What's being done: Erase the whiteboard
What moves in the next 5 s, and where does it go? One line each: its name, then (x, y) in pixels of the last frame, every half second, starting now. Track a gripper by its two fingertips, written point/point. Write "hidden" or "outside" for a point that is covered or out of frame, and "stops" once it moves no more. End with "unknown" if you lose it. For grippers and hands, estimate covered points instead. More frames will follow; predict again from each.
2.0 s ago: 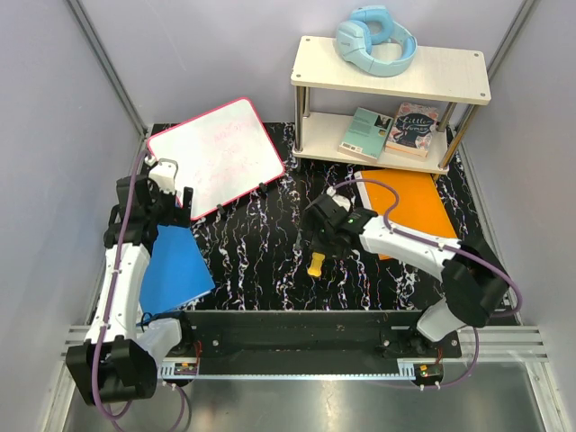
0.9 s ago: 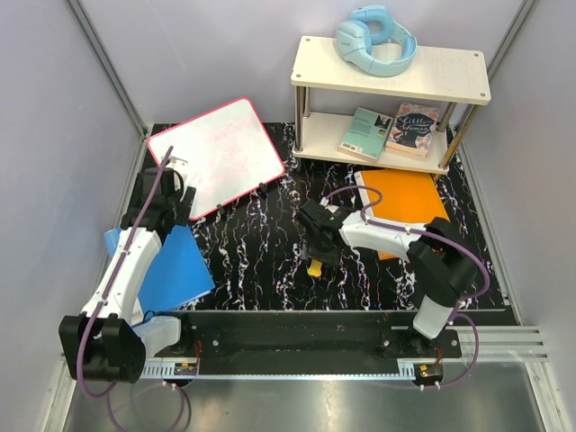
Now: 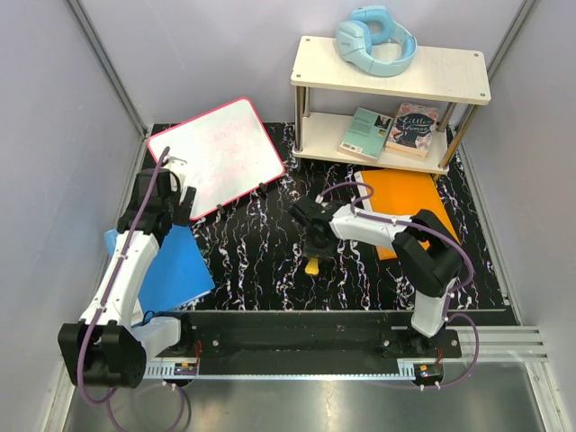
yellow bone-shaped eraser: (313, 263) (313, 263) (306, 259) (270, 211) (266, 190) (261, 184) (261, 184) (262, 186) (262, 187) (265, 193) (266, 194)
robot's left gripper: (145, 204)/(178, 212) (144, 206)/(177, 213) (146, 227)/(173, 225) (160, 198)/(175, 192) (178, 184)/(189, 179) (190, 179)/(191, 178) (190, 174)/(190, 174) (189, 172)/(189, 172) (188, 174)/(188, 174) (187, 174)/(187, 174) (184, 178)/(184, 178)
robot's right gripper: (310, 259)/(318, 261) (309, 260)/(319, 261) (307, 256)/(308, 256) (267, 198)/(268, 198) (266, 187)/(268, 187) (261, 180)/(263, 180) (262, 181)/(263, 181) (262, 184)/(263, 184) (262, 184)/(263, 185) (266, 192)/(267, 192) (267, 194)/(269, 194)

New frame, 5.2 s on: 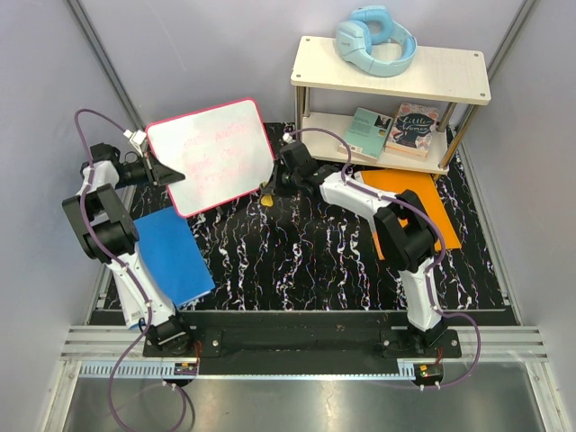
yellow bone-shaped eraser: (266, 194) (249, 161) (243, 150) (227, 153) (210, 167) hidden hidden hidden hidden hidden hidden
robot's left gripper: (184, 177)/(184, 177) (186, 181)/(186, 181) (187, 180)/(187, 180) (188, 181)/(188, 181) (189, 180)/(189, 180) (190, 179)/(190, 179) (189, 180)/(189, 180) (188, 179)/(188, 180) (187, 179)/(188, 180) (187, 179)/(187, 180) (185, 192)/(186, 192)
robot's right gripper: (267, 192)/(268, 192) (250, 159)/(251, 159) (250, 140)/(252, 140) (224, 152)/(226, 152) (227, 157)/(229, 157) (275, 137)/(276, 137) (226, 160)/(227, 160) (198, 170)/(200, 169) (193, 172)/(195, 171) (218, 167)/(220, 166) (216, 171)/(218, 171)

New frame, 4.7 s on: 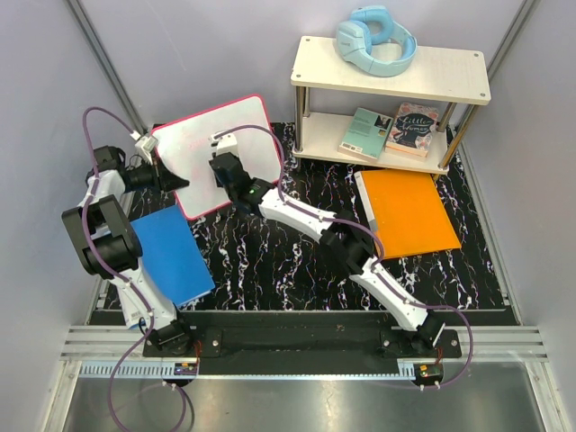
red-framed whiteboard: (217, 157) (218, 157) (219, 157) (218, 157) (214, 160) (212, 161) (212, 158) (212, 158) (213, 157) (216, 154) (212, 143)
black wire easel stand: (229, 182) (229, 182) (229, 182) (229, 182) (227, 183) (224, 182) (223, 181) (223, 181) (223, 181) (223, 180) (220, 172)
robot's left gripper: (186, 183)/(187, 184) (184, 192)/(186, 193) (183, 190)/(185, 191) (182, 191)/(184, 192) (173, 204)/(176, 205) (168, 213)/(168, 213) (144, 202)/(160, 202) (159, 184)/(168, 181) (169, 174)/(175, 171) (181, 168)/(181, 168) (178, 156)/(178, 156)
robot's right gripper: (222, 167)/(223, 167) (202, 184)/(204, 184) (206, 190)/(207, 190) (250, 156)/(252, 156) (224, 179)/(226, 178) (222, 192)/(224, 191) (238, 180)/(240, 180) (239, 181)/(240, 180) (239, 181)/(241, 180) (242, 179)/(244, 179) (251, 189)/(252, 188)

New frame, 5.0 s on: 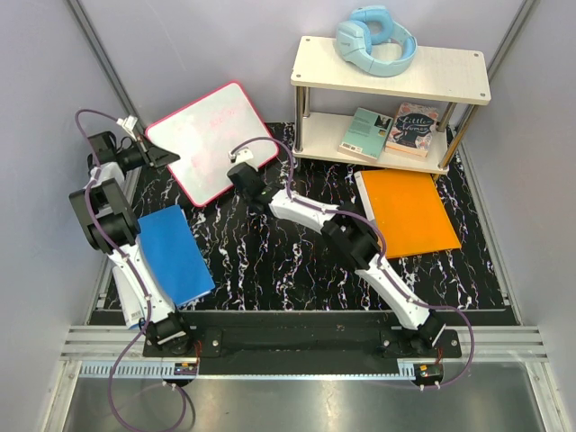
red-framed whiteboard: (212, 143) (207, 133) (210, 137) (205, 139) (200, 139) (198, 139) (199, 141) stops
yellow bone-shaped eraser: hidden hidden hidden hidden hidden (194, 219) hidden (241, 205) stops
black wire easel stand: (220, 172) (217, 166) (216, 164) (213, 162) (210, 161) stops
robot's left gripper: (178, 156)/(178, 156) (168, 134)/(168, 134) (170, 141)/(170, 141) (164, 143)/(164, 143) (158, 145)/(158, 145) stops
robot's right gripper: (251, 189)/(252, 188) (252, 191)/(254, 190) (252, 191)/(254, 191) (253, 192)/(254, 191) (252, 194)/(254, 194) (206, 211)/(207, 210) (175, 224)/(177, 223) (241, 199)/(245, 198) (222, 219)/(249, 209) (137, 246)/(162, 229) (131, 256)/(141, 237)

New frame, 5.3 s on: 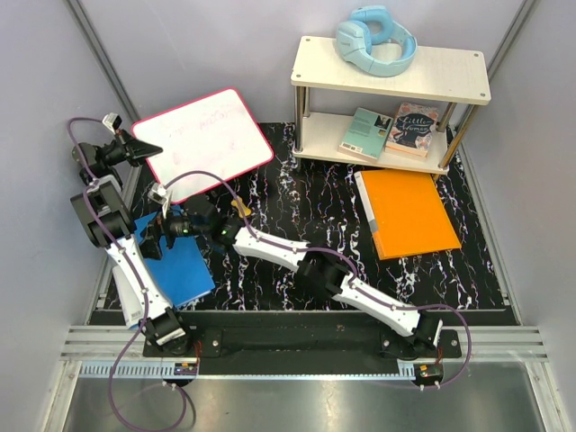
red-framed whiteboard: (203, 145) (201, 149) (198, 148) (195, 142) (192, 136) (192, 135) (190, 133) (185, 130) stops
robot's left gripper: (162, 149)/(162, 149) (167, 166)/(167, 166) (160, 157)/(160, 157) (164, 153)/(165, 153) (163, 147)/(163, 147) (162, 145)/(163, 145) (161, 145)/(161, 145) (151, 133)/(151, 133) stops
robot's right gripper: (130, 257)/(139, 237) (127, 277)/(131, 252) (127, 282)/(127, 255) (127, 282)/(126, 253) (128, 281)/(129, 253) (129, 281)/(130, 253) (129, 281)/(130, 252) (129, 280)/(130, 252) (131, 282)/(132, 254) (141, 265)/(153, 236) (239, 173)/(269, 164)

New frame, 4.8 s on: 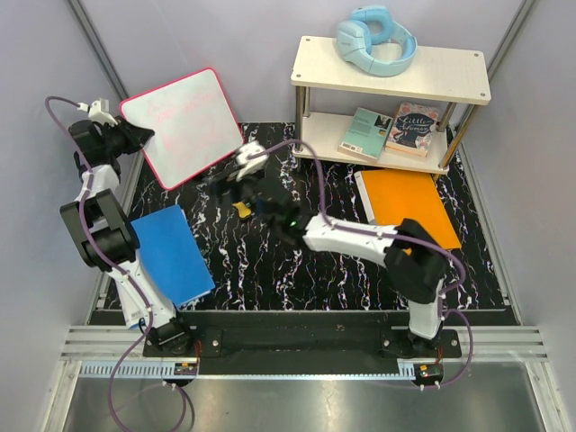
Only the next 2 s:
red-framed whiteboard: (182, 128) (181, 129) (177, 126) (195, 151) (242, 188)
yellow bone-shaped eraser: (241, 207) (241, 207) (241, 207) (241, 207) (256, 232)
robot's left gripper: (148, 132)/(150, 131) (145, 134)/(148, 132) (139, 128)/(141, 126) (126, 111)/(127, 109) (141, 123)/(143, 121)
robot's right gripper: (205, 179)/(234, 164) (250, 188)/(279, 181) (261, 191)/(289, 187) (255, 201)/(282, 196) (253, 202)/(280, 197)

